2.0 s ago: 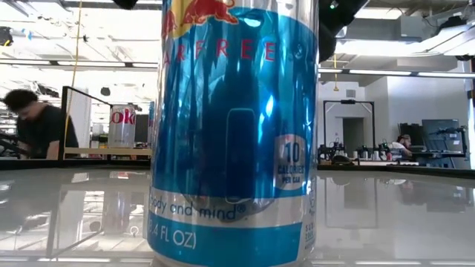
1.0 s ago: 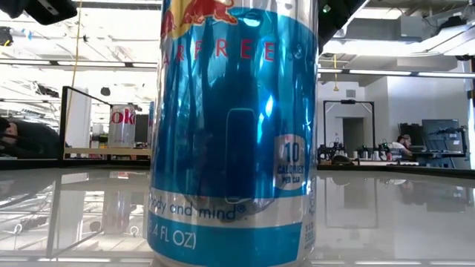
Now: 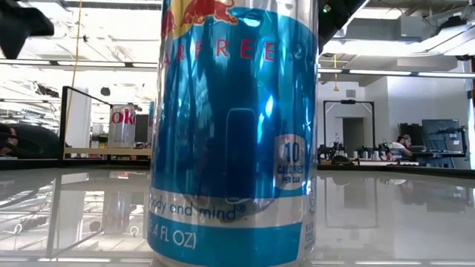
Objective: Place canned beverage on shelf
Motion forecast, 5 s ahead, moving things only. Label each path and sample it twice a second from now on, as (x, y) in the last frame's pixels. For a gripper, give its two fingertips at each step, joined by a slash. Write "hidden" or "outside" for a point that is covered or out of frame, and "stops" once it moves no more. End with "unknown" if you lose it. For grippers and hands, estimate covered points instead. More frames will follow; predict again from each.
white can with red and green label: hidden hidden hidden hidden hidden (12, 94) (123, 84) hidden hidden hidden hidden
robot's left gripper: (9, 53)/outside outside outside outside outside (16, 58)/outside (127, 59)/(111, 52) (186, 77)/(176, 73) (185, 96)/(175, 92) (185, 97)/(175, 92) (175, 96)/(164, 92)
robot's right gripper: (247, 95)/(252, 94) (248, 96)/(252, 94) (248, 96)/(252, 94) (248, 96)/(252, 94) (248, 96)/(252, 94) (248, 97)/(252, 95) (247, 102)/(252, 99) (265, 123)/(267, 115) (263, 122)/(266, 115) (259, 120)/(264, 113) (259, 119)/(263, 113)

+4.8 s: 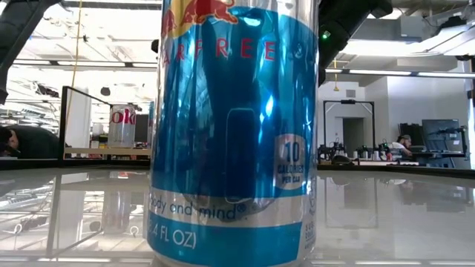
robot's left gripper: (182, 97)/(171, 92) (170, 95)/(160, 91) (166, 93)/(164, 92) (176, 95)/(176, 95) (188, 103)/(188, 103) (198, 105)/(198, 105) (203, 105)/(203, 105) (206, 104)/(206, 104) (185, 111)/(185, 111) (192, 119)/(192, 119) (199, 110)/(199, 110)

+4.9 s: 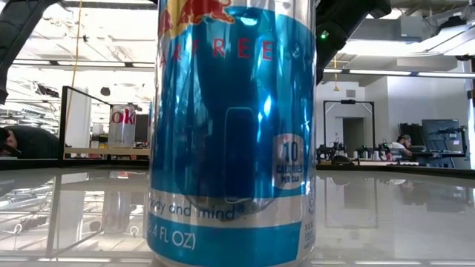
robot's left gripper: (195, 111)/(195, 111) (202, 110)/(202, 110) (205, 109)/(205, 109) (205, 109)/(205, 109) (204, 109)/(204, 109) (187, 92)/(187, 92) (127, 37)/(127, 37) (149, 19)/(149, 19) (155, 32)/(155, 32) (159, 49)/(159, 49) (164, 47)/(164, 47)
robot's right gripper: (257, 118)/(262, 112) (256, 118)/(261, 112) (256, 117)/(261, 112) (256, 117)/(261, 112) (255, 117)/(261, 111) (257, 118)/(261, 112) (251, 113)/(257, 108) (316, 56)/(308, 70) outside outside outside

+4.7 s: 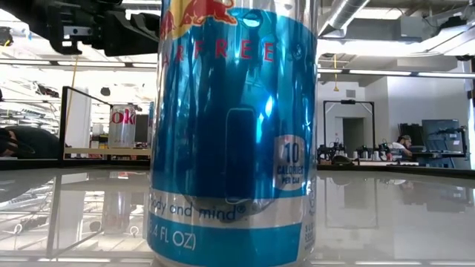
white can with red and green label: hidden hidden hidden hidden hidden hidden hidden (372, 99) (350, 107) (342, 118) (340, 129)
robot's left gripper: (164, 47)/(164, 47) (164, 47)/(164, 47) (162, 52)/(162, 52) (162, 51)/(162, 51) (162, 52)/(162, 52) (162, 52)/(162, 52) (162, 53)/(162, 53) (161, 54)/(161, 54) (159, 58)/(159, 58) stops
robot's right gripper: outside outside outside outside outside outside outside (393, 38)/(398, 51) (353, 66)/(360, 72) (350, 81)/(354, 85) (345, 86)/(349, 90)

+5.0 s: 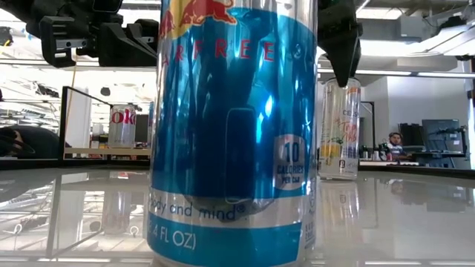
white can with red and green label: (340, 129) (337, 129) (336, 129) (336, 129) (336, 129) (336, 129) (336, 129) (336, 129) (336, 129) (316, 128) hidden
robot's left gripper: (158, 61)/(158, 61) (158, 61)/(158, 61) (157, 61)/(157, 61) (154, 67)/(154, 67) (154, 66)/(154, 66) (154, 67)/(154, 67) (149, 73)/(149, 73) (158, 59)/(158, 59) (168, 43)/(168, 43) (187, 71)/(187, 71) (195, 84)/(195, 84)
robot's right gripper: (345, 86)/(349, 90) (347, 84)/(351, 90) (337, 60)/(342, 72) (346, 25)/(354, 36) (395, 91)/(413, 89) (391, 120)/(410, 124) (383, 147)/(395, 148) (368, 167)/(369, 167) (357, 164)/(358, 164) (329, 165)/(329, 165) (275, 162)/(275, 162)

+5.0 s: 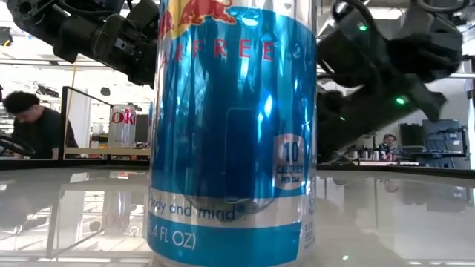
robot's left gripper: (195, 84)/(195, 84) (194, 86)/(192, 83) (204, 70)/(194, 48) (218, 43)/(206, 19) (234, 59)/(228, 40) (232, 64)/(229, 49) (230, 67)/(229, 54) (228, 73)/(229, 61) (226, 76)/(228, 63) (226, 78)/(227, 65) (226, 80)/(229, 67)
robot's right gripper: (275, 162)/(275, 162) (255, 144)/(255, 144) (260, 148)/(260, 148) (262, 150)/(262, 150) (266, 155)/(267, 155) (261, 171)/(261, 171) (285, 175)/(285, 175) (270, 147)/(270, 147) (247, 138)/(247, 138) (266, 136)/(266, 136) (245, 137)/(245, 137)

